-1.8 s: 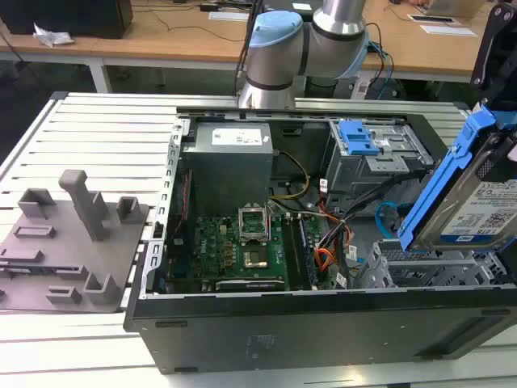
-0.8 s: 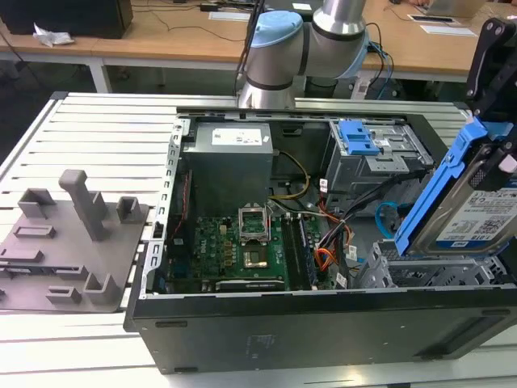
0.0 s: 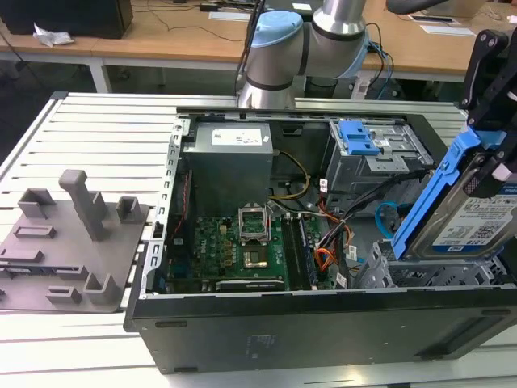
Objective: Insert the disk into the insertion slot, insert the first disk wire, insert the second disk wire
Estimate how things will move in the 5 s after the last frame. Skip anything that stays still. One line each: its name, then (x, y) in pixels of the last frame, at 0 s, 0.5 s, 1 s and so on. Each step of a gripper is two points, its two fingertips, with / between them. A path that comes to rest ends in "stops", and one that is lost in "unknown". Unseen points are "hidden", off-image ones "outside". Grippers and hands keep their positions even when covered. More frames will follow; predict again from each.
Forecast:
hard disk in blue caddy: (473, 200) (471, 203) (469, 206) (468, 208) (467, 209) (465, 207) (460, 201) (457, 200) (455, 203) (453, 206) (449, 212)
gripper: (462, 165)/(479, 187) (459, 169)/(475, 191) (458, 172)/(473, 194) (456, 174)/(472, 196) (455, 176)/(470, 198) (452, 176)/(467, 198) (445, 168)/(459, 188) (442, 166)/(456, 186) (439, 171)/(452, 191) (436, 177)/(448, 197) (431, 184)/(443, 203)

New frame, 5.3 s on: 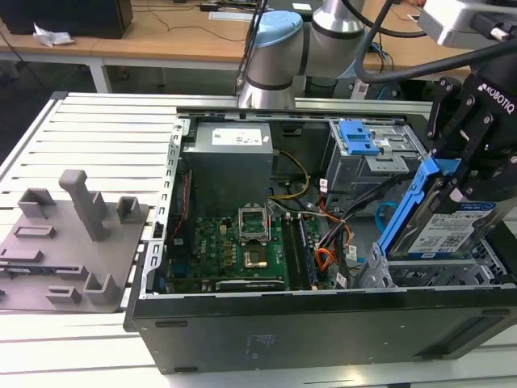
hard disk in blue caddy: (446, 215) (442, 220) (440, 223) (439, 225) (439, 225) (421, 256) (414, 269) stops
gripper: (430, 186)/(441, 206) (426, 192)/(437, 211) (424, 196)/(435, 215) (423, 198)/(433, 217) (422, 198)/(433, 217) (421, 195)/(435, 219) (426, 205)/(429, 210) (427, 207)/(428, 208) (443, 206)/(443, 206) (442, 212)/(442, 212) (436, 219)/(436, 220)

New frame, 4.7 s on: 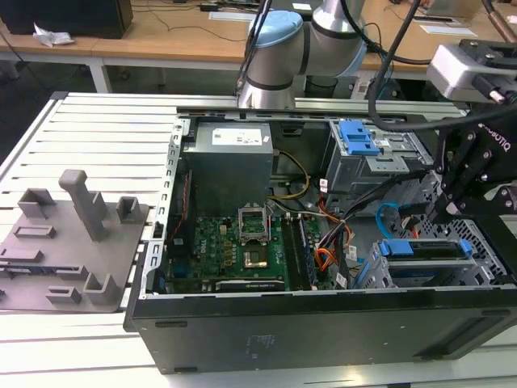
gripper: (439, 215)/(439, 216) (435, 222)/(435, 222) (432, 227)/(432, 227) (432, 228)/(433, 229) (432, 228)/(433, 229) (432, 228)/(433, 229) (430, 224)/(435, 233) (429, 218)/(441, 240) (442, 217)/(454, 239) (447, 217)/(460, 239) (453, 209)/(467, 231)

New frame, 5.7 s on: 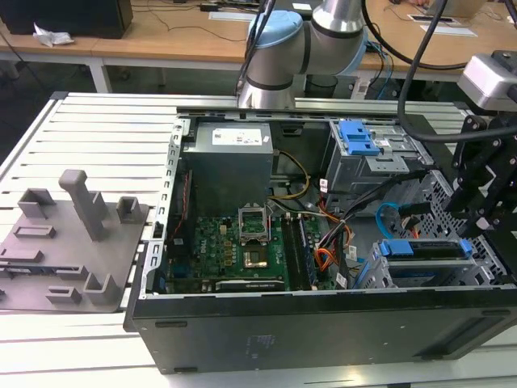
gripper: (455, 207)/(469, 229) (448, 197)/(461, 217) (437, 179)/(448, 198) (433, 173)/(444, 191) (431, 177)/(442, 195) (416, 183)/(427, 201) (413, 190)/(424, 208) (412, 194)/(423, 212) (416, 201)/(418, 205) (416, 201)/(418, 205) (421, 201)/(423, 205)

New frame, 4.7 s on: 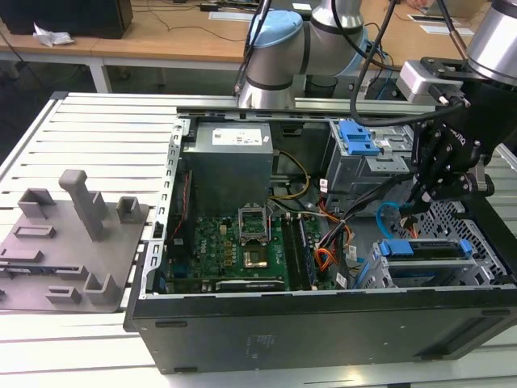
multicoloured power cable with black connector: (412, 217) (414, 217) (416, 217) (418, 217) (420, 219) (421, 220) (422, 222) (423, 224) (424, 226) (426, 229) (430, 234)
gripper: (416, 201)/(418, 205) (424, 201)/(426, 204) (425, 201)/(427, 204) (426, 203)/(428, 207) (428, 206)/(430, 210) (429, 208)/(431, 212) (431, 211)/(433, 215) (432, 214)/(434, 218) (432, 214)/(434, 218) (436, 221)/(438, 225) (440, 230)/(443, 234)

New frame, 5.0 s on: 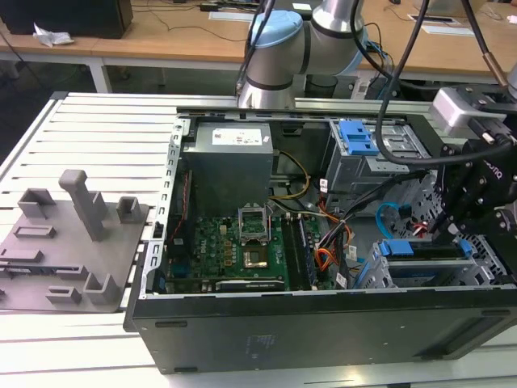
gripper: (440, 230)/(443, 234) (440, 233)/(443, 237) (442, 232)/(444, 236) (441, 230)/(444, 234) (443, 232)/(445, 236) (442, 233)/(444, 238) (441, 235)/(444, 240) (443, 236)/(445, 240) (442, 235)/(445, 240) (445, 229)/(450, 238) (455, 216)/(461, 225)

